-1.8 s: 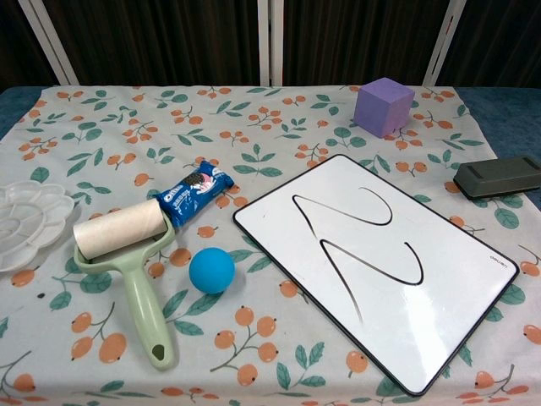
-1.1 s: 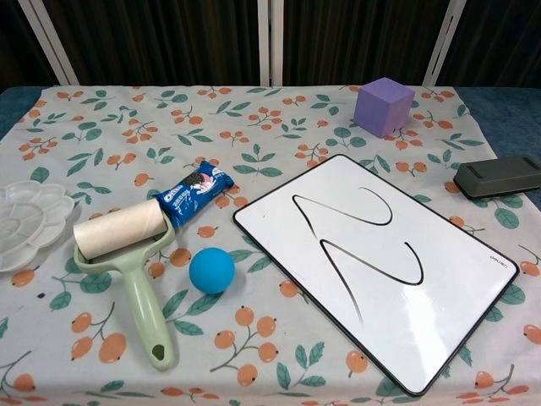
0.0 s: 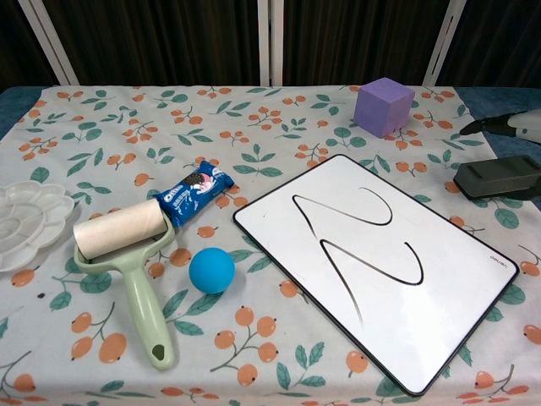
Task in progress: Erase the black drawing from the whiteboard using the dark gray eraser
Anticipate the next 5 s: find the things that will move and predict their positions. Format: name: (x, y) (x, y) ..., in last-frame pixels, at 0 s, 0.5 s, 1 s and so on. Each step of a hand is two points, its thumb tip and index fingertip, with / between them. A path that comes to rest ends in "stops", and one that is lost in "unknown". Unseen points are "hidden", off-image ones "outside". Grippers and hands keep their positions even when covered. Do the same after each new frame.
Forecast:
dark gray eraser: (500, 177) (500, 177) (500, 177) (500, 178) (503, 178) (503, 174) (466, 181) (435, 234) (421, 293) (388, 282) (354, 255)
five-fingered robot hand: (506, 195)/(460, 133) (495, 193)/(452, 141) (496, 190)/(462, 153) (500, 192)/(472, 165) (500, 190)/(476, 164) (498, 185)/(477, 159) (465, 195)/(438, 165) (442, 252)/(404, 220) (432, 313)/(386, 282) (398, 301)/(354, 271) (362, 271)/(323, 242)

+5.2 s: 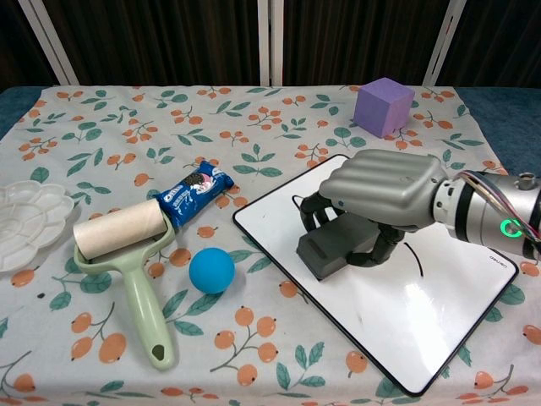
dark gray eraser: (340, 244) (312, 208) (330, 176) (351, 192) (390, 229) (422, 269) (401, 291) (352, 278) (351, 272) (392, 310) (377, 277)
five-fingered robot hand: (347, 259)/(311, 231) (319, 222)/(288, 195) (326, 189)/(303, 163) (350, 205)/(324, 178) (395, 246)/(361, 216) (430, 287)/(388, 257) (412, 309)/(367, 280) (364, 294)/(322, 267) (364, 287)/(323, 261) (410, 326)/(361, 300) (389, 294)/(346, 266)

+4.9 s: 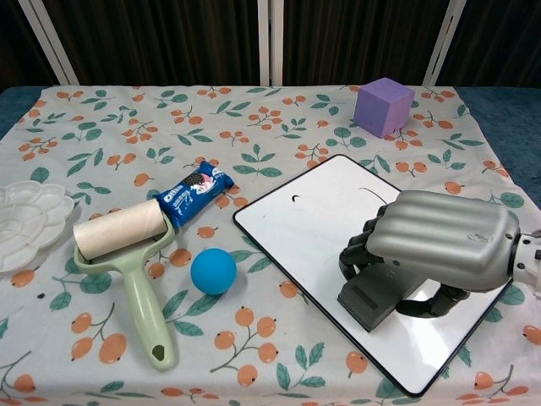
dark gray eraser: (383, 290) (352, 224) (320, 178) (290, 183) (316, 204) (371, 210) (391, 208) (355, 189) (335, 178) (355, 200) (423, 244)
five-fingered robot hand: (396, 307)/(352, 280) (358, 241)/(325, 212) (322, 195)/(297, 165) (293, 198)/(268, 168) (321, 219)/(291, 190) (375, 226)/(343, 197) (395, 226)/(363, 195) (356, 205)/(329, 175) (335, 195)/(311, 165) (357, 218)/(330, 187) (425, 267)/(390, 234)

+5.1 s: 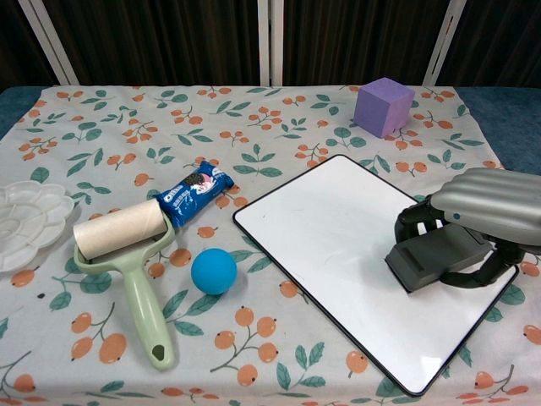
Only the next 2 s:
dark gray eraser: (439, 254) (454, 153) (481, 132) (483, 168) (478, 174)
five-fingered robot hand: (440, 277)/(403, 244) (451, 173)/(422, 135) (475, 150)/(453, 114) (484, 178)/(456, 128) (489, 182)/(447, 101)

